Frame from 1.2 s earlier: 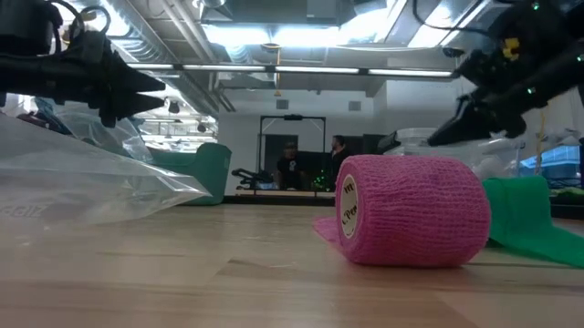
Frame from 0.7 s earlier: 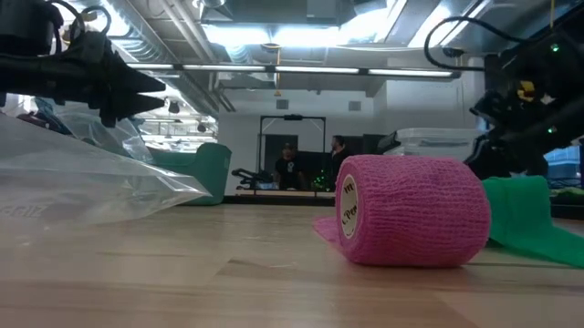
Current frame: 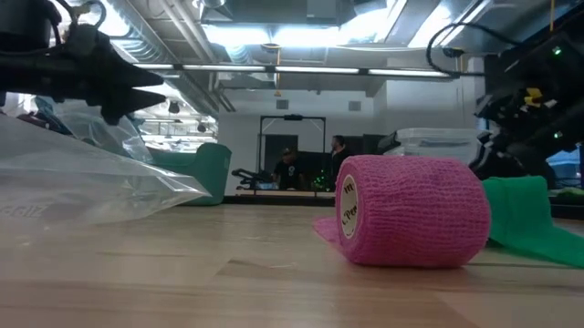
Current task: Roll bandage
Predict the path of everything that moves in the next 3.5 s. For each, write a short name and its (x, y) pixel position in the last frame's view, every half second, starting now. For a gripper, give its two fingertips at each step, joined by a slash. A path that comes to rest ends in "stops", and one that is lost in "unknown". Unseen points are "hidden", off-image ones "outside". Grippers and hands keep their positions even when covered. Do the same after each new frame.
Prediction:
robot's right gripper: (457, 191)/(455, 189) (444, 133)/(444, 133) (449, 93)/(449, 95) stops

